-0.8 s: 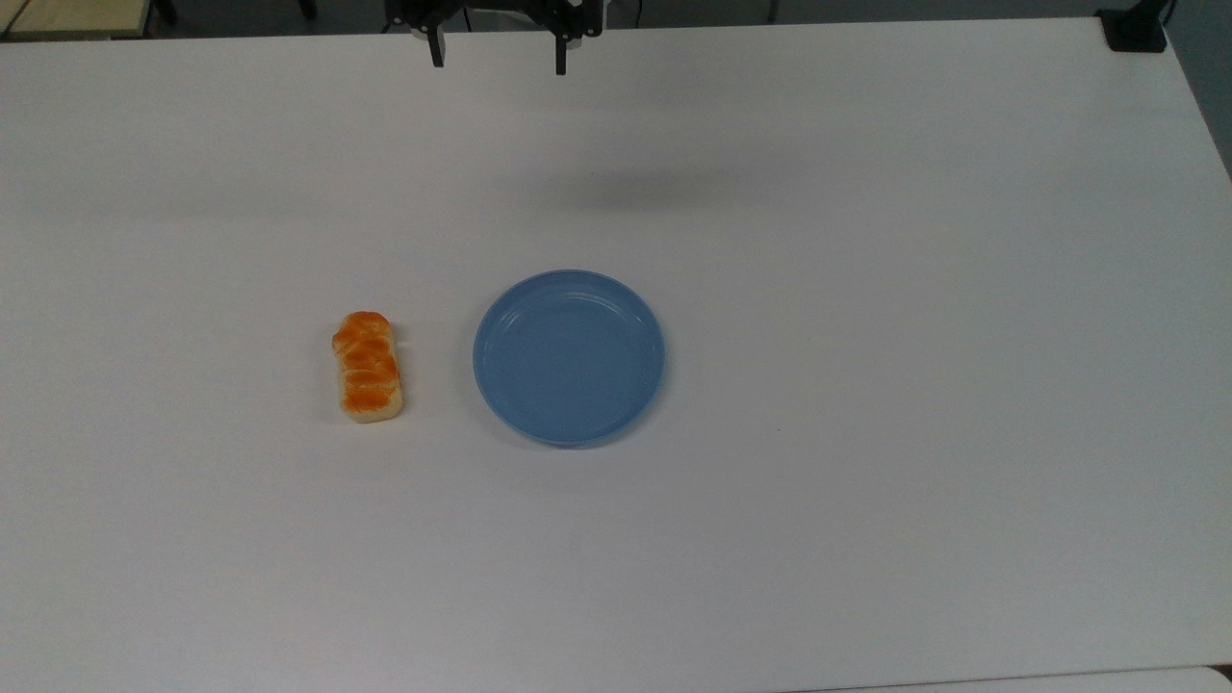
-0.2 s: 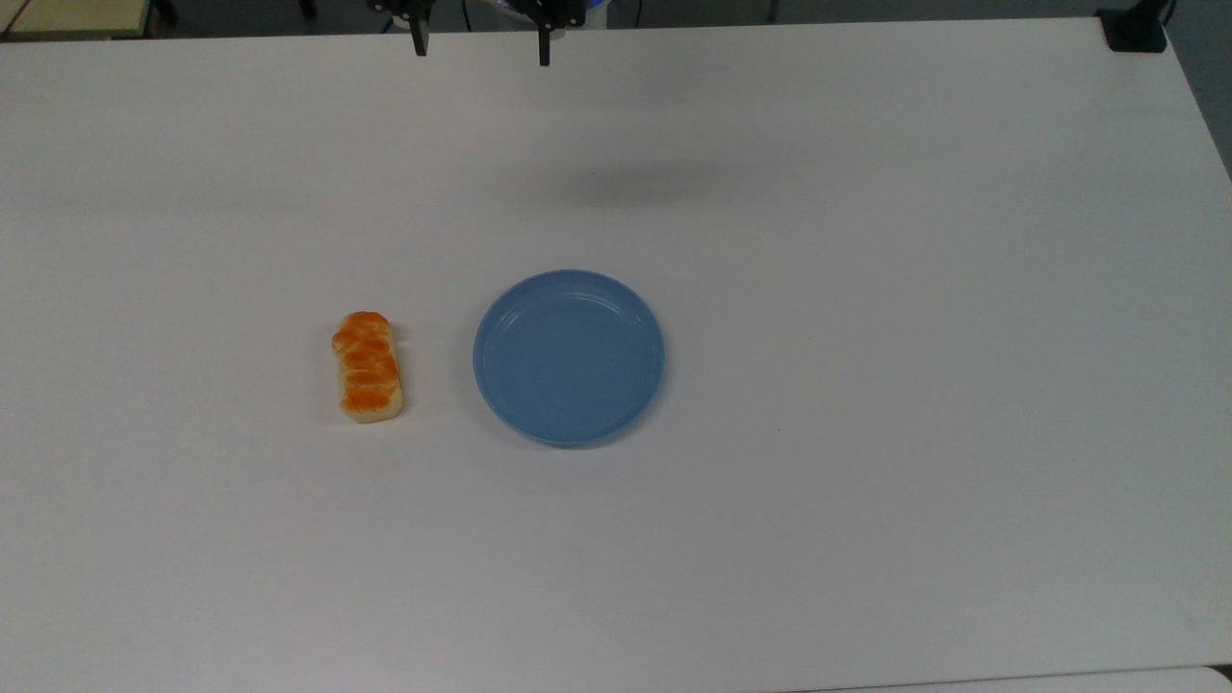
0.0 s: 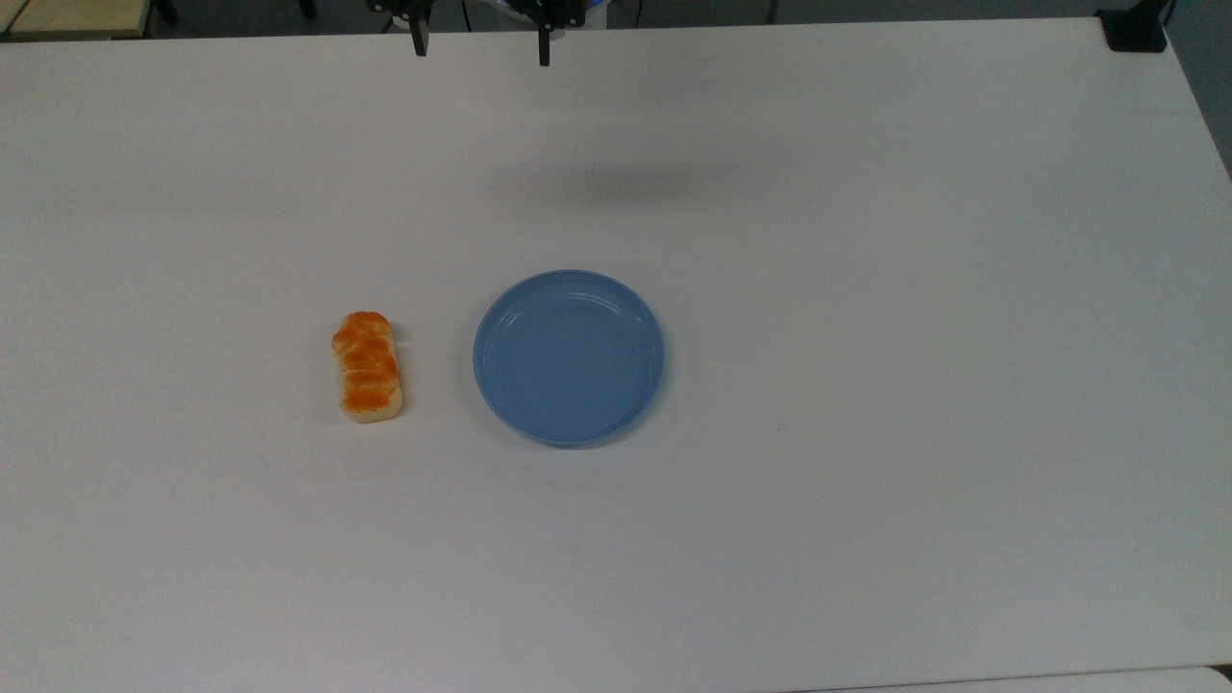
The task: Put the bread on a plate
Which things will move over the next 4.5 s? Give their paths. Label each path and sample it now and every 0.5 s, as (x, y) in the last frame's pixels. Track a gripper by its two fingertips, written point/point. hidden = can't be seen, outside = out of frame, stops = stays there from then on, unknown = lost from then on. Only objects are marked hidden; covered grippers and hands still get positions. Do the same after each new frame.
golden bread roll: (368, 366) (368, 366) (368, 366) (368, 366) (368, 366) (366, 368) (370, 367) (436, 357) (565, 353) (585, 356)
gripper: (428, 47)/(537, 56) (425, 52)/(534, 61) (388, 120)/(494, 128) (330, 268)/(425, 271) (325, 334)/(412, 334) (324, 372)/(406, 372) (342, 380)/(394, 386) (403, 366)/(460, 372) (556, 362)/(614, 363) (545, 358)/(629, 360)

